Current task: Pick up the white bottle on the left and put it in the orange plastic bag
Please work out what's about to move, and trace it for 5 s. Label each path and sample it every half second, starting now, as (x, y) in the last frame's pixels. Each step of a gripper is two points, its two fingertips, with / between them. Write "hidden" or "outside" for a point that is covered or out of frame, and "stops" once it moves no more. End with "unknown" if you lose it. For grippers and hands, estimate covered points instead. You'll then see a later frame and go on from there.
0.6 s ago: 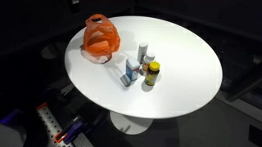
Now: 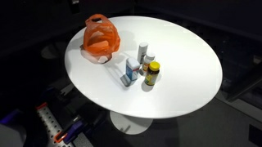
tall white bottle: (142, 53) (142, 53) (142, 53) (142, 53) (142, 53) (142, 53) (142, 53) (142, 52) (140, 44) (127, 25) (110, 13)
black robot gripper: (61, 3)/(75, 13) (63, 4)/(79, 14) (69, 5)/(84, 16) (90, 15)/(106, 26) (113, 27)/(127, 37) (126, 34)/(140, 44) (134, 40)/(146, 49) (139, 43)/(146, 49) (137, 33)/(144, 38) (123, 13)/(130, 17) (106, 1)/(113, 4)

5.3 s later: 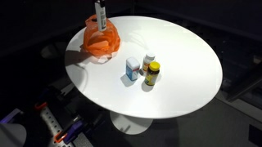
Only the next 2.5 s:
tall white bottle: (101, 16) (101, 28) (105, 35) (107, 38) stops
black robot gripper: (96, 3)/(103, 7) (97, 18)/(103, 21) (101, 26)/(106, 29) (102, 30)/(111, 32) (101, 26)/(116, 29) (100, 22)/(117, 27)

